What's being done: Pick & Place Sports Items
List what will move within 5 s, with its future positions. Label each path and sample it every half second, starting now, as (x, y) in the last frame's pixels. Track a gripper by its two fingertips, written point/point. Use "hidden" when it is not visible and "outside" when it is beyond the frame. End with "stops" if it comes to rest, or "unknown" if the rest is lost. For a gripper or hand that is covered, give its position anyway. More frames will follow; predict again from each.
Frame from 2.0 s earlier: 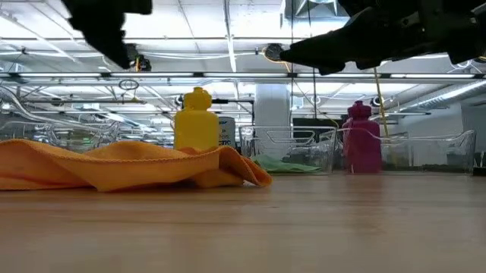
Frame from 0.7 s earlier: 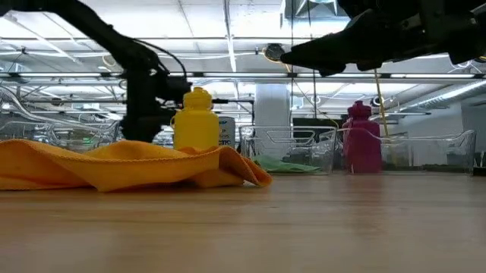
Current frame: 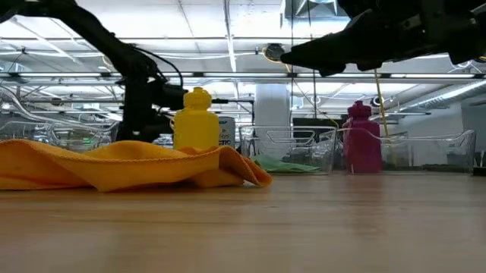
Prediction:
left gripper: (132, 169)/(140, 167) (132, 170)/(139, 167) (132, 171)/(137, 169) (132, 170)/(135, 170) (133, 166)/(135, 165) (138, 155)/(140, 154) (142, 145)/(144, 144) (139, 147)/(142, 146) (133, 153)/(137, 152) (131, 157)/(136, 156) (133, 159)/(137, 158)

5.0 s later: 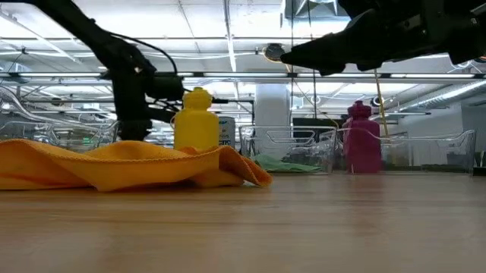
thin yellow tool: hidden hidden hidden hidden hidden (109, 101) (74, 101) (64, 126) hidden hidden hidden
left gripper: (133, 159)/(137, 158) (131, 168)/(135, 166) (131, 169)/(134, 168) (134, 166)/(136, 165) (131, 137)/(133, 136) (98, 101)/(102, 100) (58, 102)/(63, 100) (45, 128)/(52, 125) (44, 129)/(52, 127) (51, 130)/(60, 127) (88, 84)/(91, 82)

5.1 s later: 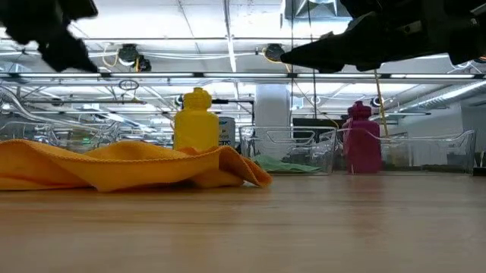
left gripper: (96, 73)/(99, 71) (138, 34)/(128, 19) (154, 54)/(153, 44) (151, 91)/(158, 87) (138, 123)/(146, 120) (134, 150)/(141, 147) (136, 159)/(144, 156) (140, 163)/(147, 160) (140, 171)/(145, 168) (136, 171)/(138, 170) (141, 152)/(144, 151)
right gripper: (280, 58)/(291, 50) (278, 60)/(288, 53) (275, 53)/(285, 44) (273, 48)/(283, 36) (274, 49)/(283, 39) (275, 52)/(285, 44) stops

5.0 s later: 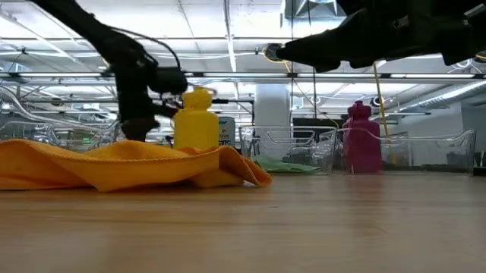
yellow cloth: hidden (129, 123) (140, 97) (160, 80) (182, 65) (189, 63) (192, 64) (193, 66) (193, 66) (207, 63) (240, 63)
left gripper: (141, 152)/(144, 151) (134, 107)/(137, 105) (141, 77)/(144, 74) (158, 57)/(161, 55) (174, 40)/(177, 37) (181, 38)/(185, 34) (187, 39)/(190, 36) (189, 41)/(192, 38) (188, 43)/(192, 39) (185, 34)/(189, 30) (177, 15)/(180, 11)
right gripper: (275, 53)/(285, 45) (274, 49)/(284, 40) (271, 36)/(280, 24) (257, 19)/(263, 7) (229, 3)/(232, 1) (221, 17)/(221, 16) (219, 39)/(214, 35) (216, 49)/(211, 46) (216, 43)/(214, 41) (228, 38)/(225, 36) (250, 35)/(248, 34)

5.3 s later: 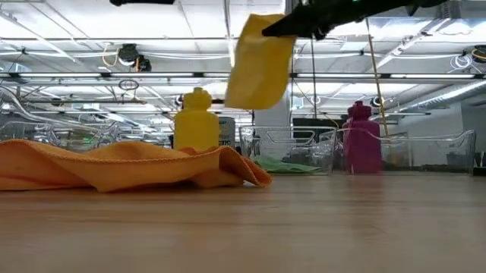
yellow cloth: (260, 62) (281, 94) (281, 126) (277, 139) (276, 143) (276, 145) (273, 152) (274, 153) (277, 156) (281, 158) (281, 158)
left gripper: (172, 3)/(175, 0) (176, 4)/(178, 1) (187, 14)/(190, 9) (191, 14)/(194, 10) (191, 14)/(194, 9) (191, 14)/(194, 9) (191, 14)/(194, 9) (191, 14)/(194, 9) (191, 14)/(194, 9) (190, 15)/(193, 10) (187, 18)/(191, 13)
right gripper: (264, 34)/(261, 33) (276, 68)/(274, 66) (274, 101)/(272, 99) (276, 114)/(274, 112) (280, 116)/(279, 114) (278, 111)/(271, 108) (262, 93)/(254, 89) (263, 123)/(258, 121) (274, 145)/(270, 144) (284, 136)/(280, 135) (277, 101)/(273, 100)

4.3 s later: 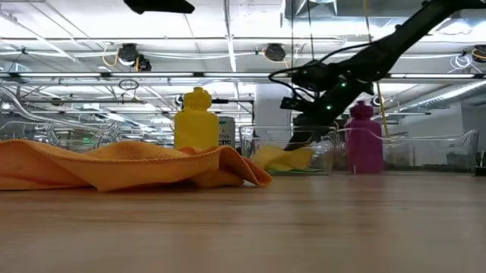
left gripper: (191, 14)/(194, 9) (189, 17)/(192, 12) (192, 15)/(195, 22) (205, 8)/(203, 29) (212, 18)/(203, 33) (214, 50)/(203, 61) (213, 79)/(201, 85) (207, 90)/(195, 95) (205, 94)/(195, 98) (204, 96)/(198, 98) (203, 96)/(199, 98)
right gripper: (287, 150)/(283, 149) (280, 115)/(276, 114) (273, 79)/(269, 77) (276, 41)/(276, 34) (288, 18)/(295, 8) (293, 23)/(299, 13) (296, 27)/(303, 18) stops

